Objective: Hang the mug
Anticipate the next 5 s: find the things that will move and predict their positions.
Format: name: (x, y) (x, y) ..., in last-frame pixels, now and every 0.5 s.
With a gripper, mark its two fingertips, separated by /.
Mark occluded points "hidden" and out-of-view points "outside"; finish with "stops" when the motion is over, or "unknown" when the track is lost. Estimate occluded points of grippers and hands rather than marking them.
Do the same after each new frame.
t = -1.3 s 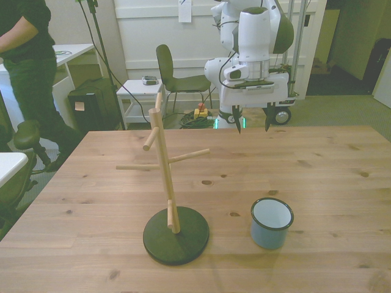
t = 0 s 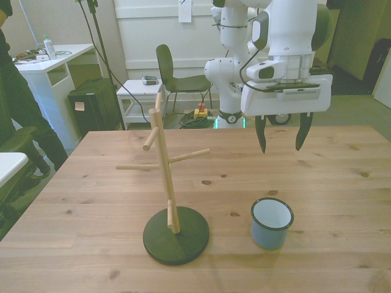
blue enamel mug: (271, 223) (271, 223) (271, 223) (271, 223) (269, 223) (266, 222) (262, 220) (255, 201) (248, 182) (241, 167) (233, 158)
robot gripper: (264, 153)/(298, 151) (269, 181)/(306, 180) (272, 202)/(309, 202) (269, 212)/(304, 211) (270, 218)/(298, 217) (274, 218)/(290, 218) (278, 218)/(282, 218) (271, 197)/(276, 198) (265, 177)/(270, 177) (258, 160)/(263, 161) (251, 149)/(257, 150)

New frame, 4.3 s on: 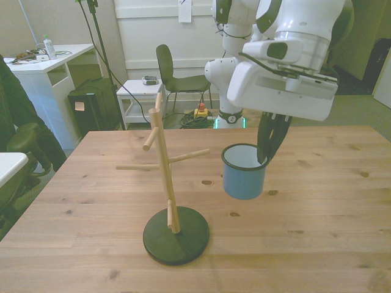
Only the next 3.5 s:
blue enamel mug: (244, 171) (237, 161) (227, 156) (209, 166) (199, 169) (194, 171) (193, 174) (193, 177)
robot gripper: (261, 164)/(266, 165) (254, 154)/(260, 154) (245, 147)/(251, 148) (228, 157)/(235, 158) (218, 161)/(224, 162) (214, 162)/(222, 163) (219, 157)/(241, 157) (224, 152)/(260, 152)

